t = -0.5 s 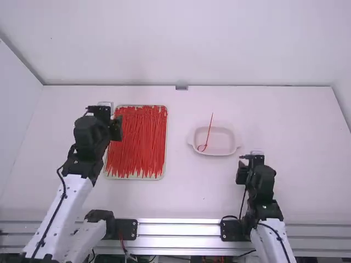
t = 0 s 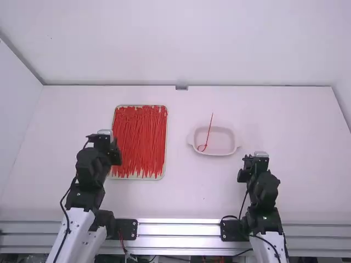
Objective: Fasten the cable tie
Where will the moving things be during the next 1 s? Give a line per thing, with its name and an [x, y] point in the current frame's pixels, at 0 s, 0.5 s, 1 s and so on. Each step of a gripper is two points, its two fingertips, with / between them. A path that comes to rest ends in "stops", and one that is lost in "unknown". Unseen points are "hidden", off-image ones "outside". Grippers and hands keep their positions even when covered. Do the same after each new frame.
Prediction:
robot's left gripper: [114, 138]/[116, 138] [117, 154]/[117, 154] [116, 153]/[116, 153]
robot's right gripper: [246, 156]/[249, 156] [251, 151]/[251, 151] [252, 150]/[252, 150]

